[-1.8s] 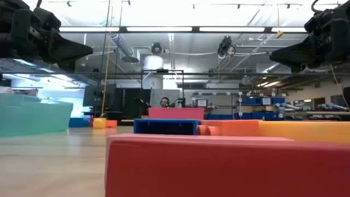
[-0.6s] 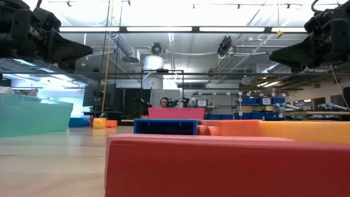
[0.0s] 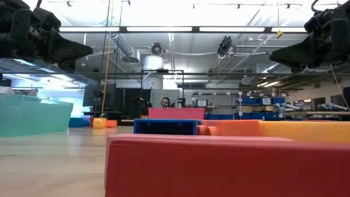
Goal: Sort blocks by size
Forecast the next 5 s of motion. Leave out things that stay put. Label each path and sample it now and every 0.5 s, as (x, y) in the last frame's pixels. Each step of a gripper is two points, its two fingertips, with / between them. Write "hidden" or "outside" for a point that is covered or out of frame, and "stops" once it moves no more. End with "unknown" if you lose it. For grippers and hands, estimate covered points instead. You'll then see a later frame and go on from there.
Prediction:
robot's right gripper: (271, 56)/(269, 59) (271, 56)/(268, 59) (271, 55)/(268, 58) (272, 31)/(269, 35) (271, 17)/(272, 21) (275, 34)/(276, 35) (303, 41)/(309, 42) (312, 70)/(334, 71) (303, 115)/(338, 118) (301, 133)/(333, 136) (300, 127)/(317, 129)

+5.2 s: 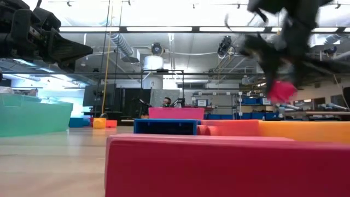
small red block: (282, 92) (211, 48) hidden hidden hidden hidden hidden hidden hidden hidden hidden
robot's left gripper: (92, 51)/(91, 50) (92, 51)/(91, 49) (92, 48)/(91, 47) (92, 48)/(91, 47) (92, 48)/(91, 47) (92, 48)/(91, 47) (92, 48)/(91, 46) (92, 49)/(90, 46) (95, 51)/(91, 42) (103, 36)/(102, 28) (119, 47)/(118, 38)
robot's right gripper: (262, 92)/(275, 96) (199, 49)/(205, 53) (177, 94)/(182, 96) (177, 101)/(184, 103) (196, 59)/(200, 62) (223, 38)/(228, 42) (250, 67)/(250, 67) (242, 82)/(242, 83) (243, 83)/(243, 83) (244, 84)/(244, 84) (246, 85)/(246, 85)

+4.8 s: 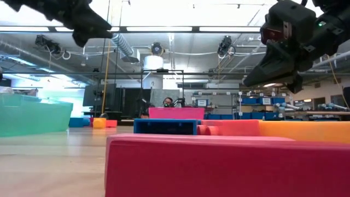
small blue block: hidden hidden hidden hidden hidden (148, 79) (113, 62) (61, 69) (40, 91) hidden hidden
robot's left gripper: (113, 36)/(112, 29) (138, 61)/(138, 52) (148, 97)/(145, 92) (162, 121)/(149, 123) (161, 131)/(153, 133) (152, 108)/(147, 107) (121, 61)/(120, 56) (52, 72)/(54, 68) (38, 104)/(34, 102) (41, 104)/(37, 102) (69, 77)/(70, 70)
robot's right gripper: (245, 84)/(245, 85) (247, 85)/(247, 86) (248, 85)/(249, 86) (247, 82)/(247, 83) (247, 82)/(247, 83) (247, 82)/(247, 83) (246, 78)/(246, 79) (239, 66)/(239, 67) (237, 65)/(237, 65) (230, 63)/(230, 64) (231, 63)/(231, 63)

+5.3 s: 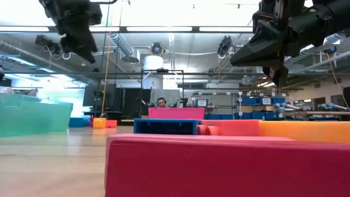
robot's left gripper: (96, 62)/(98, 52) (108, 67)/(108, 58) (122, 60)/(121, 51) (125, 59)/(126, 51) (125, 59)/(126, 51) (128, 56)/(129, 48) (129, 56)/(129, 47) (129, 56)/(129, 47) (132, 53)/(133, 43) (137, 47)/(138, 37) (158, 18)/(158, 11)
robot's right gripper: (231, 62)/(231, 64) (230, 60)/(231, 62) (223, 55)/(224, 58) (200, 18)/(204, 26) (270, 59)/(273, 62) (318, 99)/(316, 99) (327, 119)/(321, 119) (337, 135)/(329, 133) (306, 122)/(305, 122) (210, 33)/(212, 39) (202, 15)/(203, 23)

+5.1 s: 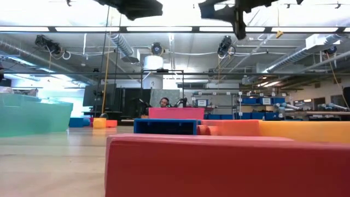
robot's left gripper: (164, 12)/(164, 7) outside outside outside (201, 4)/(204, 1) (137, 33)/(140, 27) (61, 72)/(65, 68) (29, 97)/(37, 95) (45, 85)/(52, 81) (100, 53)/(99, 43) (110, 48)/(107, 39)
robot's right gripper: (199, 5)/(201, 14) outside outside/(198, 4) outside/(198, 5) outside/(199, 13) (207, 33)/(212, 46) (209, 36)/(214, 49) (209, 36)/(214, 49) (209, 36)/(214, 49) (203, 31)/(207, 44) (171, 40)/(178, 51)

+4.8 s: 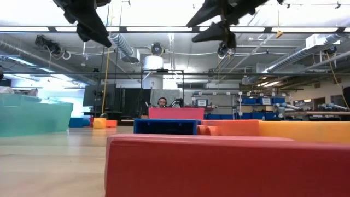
small blue block: hidden hidden hidden hidden hidden hidden hidden hidden hidden (188, 54) (183, 20)
long red block: (230, 169) (230, 169) (230, 169) (230, 169) (230, 169) (230, 169) (230, 169) (228, 169) (219, 171) (214, 172) (214, 172)
large hollow blue block: (167, 134) (167, 134) (167, 134) (167, 134) (167, 134) (167, 134) (167, 134) (162, 135) (139, 142) (126, 147) (126, 147)
red-orange studded block: (230, 136) (230, 136) (230, 136) (230, 136) (230, 136) (230, 136) (230, 136) (228, 136) (222, 140) (218, 142) (218, 142)
large yellow block: (306, 138) (306, 138) (306, 138) (306, 138) (306, 138) (306, 138) (306, 138) (307, 139) (311, 143) (313, 146) (313, 146)
robot's left gripper: (110, 47)/(108, 37) (105, 50)/(103, 41) (96, 51)/(92, 43) (95, 51)/(92, 42) (94, 48)/(89, 36) (92, 57)/(82, 45) (98, 52)/(88, 37) (98, 51)/(88, 37) (99, 50)/(90, 35) (105, 43)/(97, 25) (122, 17)/outside
robot's right gripper: (186, 28)/(191, 41) (155, 68)/(164, 76) (144, 99)/(158, 106) (168, 33)/(178, 44) (218, 22)/(211, 35) (219, 52)/(198, 65) (243, 100)/(209, 100) (229, 119)/(197, 116) (213, 153)/(191, 143) (184, 17)/(180, 33) (181, 18)/(185, 26)

